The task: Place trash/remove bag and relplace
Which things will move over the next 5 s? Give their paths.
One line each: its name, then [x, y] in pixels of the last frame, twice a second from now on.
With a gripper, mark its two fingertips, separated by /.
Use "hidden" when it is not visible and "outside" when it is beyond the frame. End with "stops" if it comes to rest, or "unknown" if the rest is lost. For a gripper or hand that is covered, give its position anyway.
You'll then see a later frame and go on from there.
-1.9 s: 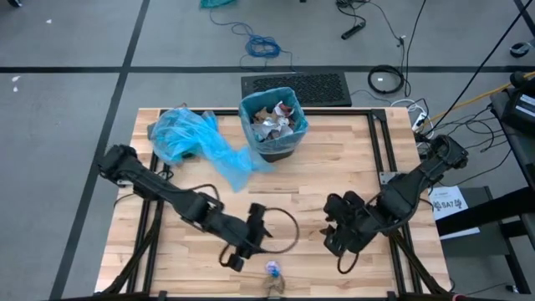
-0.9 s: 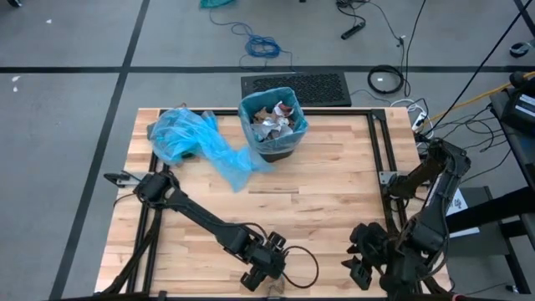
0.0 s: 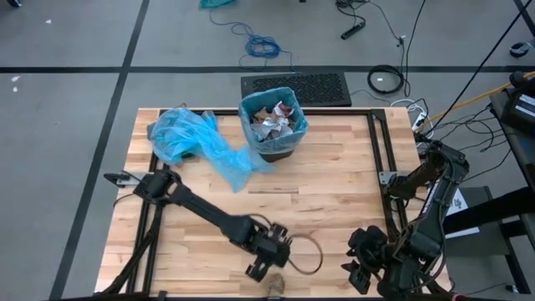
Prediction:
purple and white crumpled wrapper: hidden hidden [275, 94] [276, 98] [277, 106] [278, 111] stops
crumpled brown paper: [273, 285] [273, 285] [273, 285] [273, 285] [273, 285] [273, 285] [273, 285] [273, 264] [273, 242] [273, 221] [268, 156]
robot's left gripper: [277, 258]/[277, 259] [292, 174]/[292, 174] [278, 104]/[278, 104] [269, 90]/[274, 97] [258, 116]/[265, 126] [251, 182]/[252, 198] [227, 220]/[232, 233] [222, 224]/[228, 235] [214, 215]/[220, 227] [202, 174]/[208, 185] [193, 145]/[198, 157]
robot's right gripper: [343, 266]/[348, 255] [333, 254]/[339, 244] [318, 233]/[326, 226] [310, 218]/[319, 213] [309, 217]/[317, 210] [289, 237]/[294, 225] [289, 274]/[289, 261] [280, 290]/[277, 277] [276, 278]/[276, 277] [274, 224]/[274, 224] [265, 159]/[265, 159]

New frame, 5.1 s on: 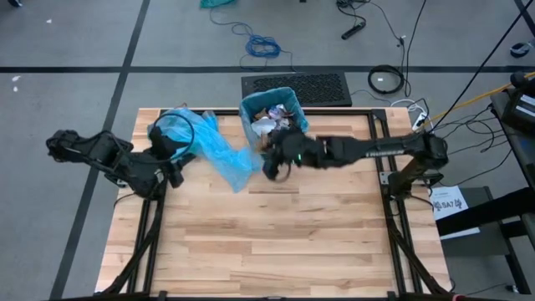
crumpled brown paper: [267, 143] [272, 105] [281, 115] hidden [282, 118] stops
robot's left gripper: [192, 145]/[198, 157] [190, 143]/[196, 155] [191, 143]/[197, 155] [194, 146]/[199, 158] [201, 154]/[206, 166] [206, 155]/[211, 167] [207, 165]/[210, 177] [202, 157]/[205, 170] [195, 153]/[199, 165] stops
robot's right gripper: [263, 147]/[263, 147] [273, 104]/[274, 103] [270, 107]/[277, 104] [264, 124]/[270, 119] [279, 153]/[282, 148] [281, 172]/[285, 167] [278, 178]/[283, 173] [271, 185]/[274, 179] [266, 170]/[269, 163] [270, 156]/[272, 149] [269, 159]/[271, 152]

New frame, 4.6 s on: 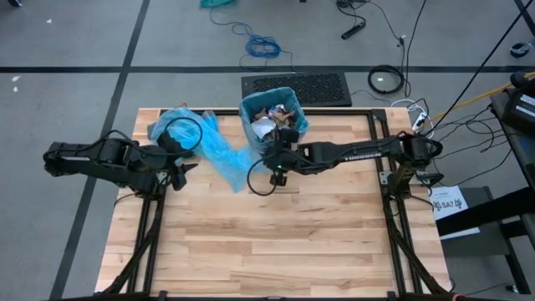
blue trash bag with rubbish: [273, 121] [273, 121] [273, 121] [273, 120] [273, 117] stops
robot's right gripper: [270, 157]/[272, 150] [269, 157]/[270, 152] [266, 157]/[267, 153] [268, 151]/[269, 148] [273, 155]/[274, 151] [274, 150]/[275, 148] [276, 144]/[276, 144] [284, 129]/[284, 129] [299, 106]/[299, 106] [301, 81]/[301, 81] [303, 78]/[303, 78]

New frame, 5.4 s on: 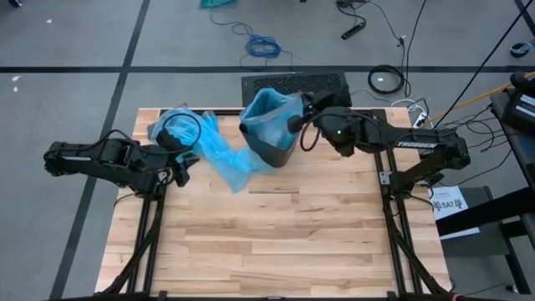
blue trash bag with rubbish: [273, 116] [274, 115] [278, 109] [273, 118] [275, 120] [289, 128] [300, 131] stops
gray trash bin: [271, 133] [272, 133] [272, 132] [271, 133] [274, 134] [290, 141] [297, 144] stops
robot's left gripper: [195, 148]/[201, 159] [197, 145]/[202, 156] [212, 131]/[219, 140] [228, 126]/[234, 134] [241, 128]/[243, 136] [261, 154]/[260, 164] [274, 168]/[274, 176] [256, 146]/[257, 155] [252, 132]/[253, 142] [250, 121]/[252, 131] [251, 121]/[253, 131]
robot's right gripper: [302, 93]/[302, 93] [296, 78]/[296, 78] [309, 72]/[309, 72] [297, 103]/[298, 102] [290, 99]/[295, 97] [298, 100]/[302, 97] [330, 107]/[334, 105] [329, 119]/[334, 117] [339, 110]/[343, 109] [333, 108]/[337, 106] [324, 106]/[330, 104]

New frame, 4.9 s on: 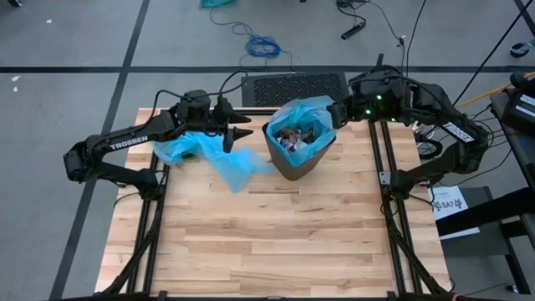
robot's left gripper: [251, 121]/[253, 131] [251, 123]/[253, 133] [253, 118]/[255, 131] [267, 115]/[269, 126] [271, 112]/[273, 117] [273, 114]/[273, 115] [272, 109]/[274, 114] [274, 116]/[276, 119] [278, 117]/[280, 120] stops
robot's right gripper: [327, 108]/[333, 106] [323, 98]/[324, 98] [322, 97]/[322, 97] [321, 98]/[321, 98] [319, 103]/[319, 103] [320, 104]/[320, 104] [320, 104]/[320, 104] [320, 104]/[320, 104] [321, 104]/[321, 104] [320, 96]/[320, 96] [318, 99]/[318, 99]

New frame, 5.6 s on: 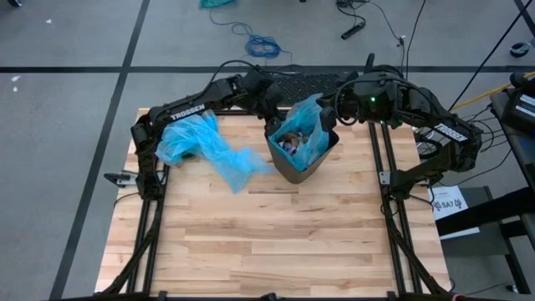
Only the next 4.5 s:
crumpled brown paper: [291, 140] [287, 134] [284, 129] hidden hidden hidden hidden hidden hidden hidden
blue trash bag with rubbish: [300, 132] [299, 125] [297, 118] [296, 116] [296, 116] [295, 117] [296, 119] [296, 121] stops
robot's left gripper: [284, 119]/[284, 119] [278, 106]/[278, 106] [271, 108]/[272, 109] [260, 110]/[261, 111] [252, 115]/[252, 115] [246, 130]/[247, 130] [265, 136]/[265, 136] [267, 99]/[267, 99] [242, 120]/[242, 120] [271, 131]/[271, 131]
robot's right gripper: [317, 100]/[317, 100] [320, 104]/[320, 104] [309, 73]/[309, 73] [317, 60]/[317, 60] [317, 62]/[317, 62] [316, 63]/[316, 63] [316, 61]/[316, 61] [312, 69]/[312, 69] stops

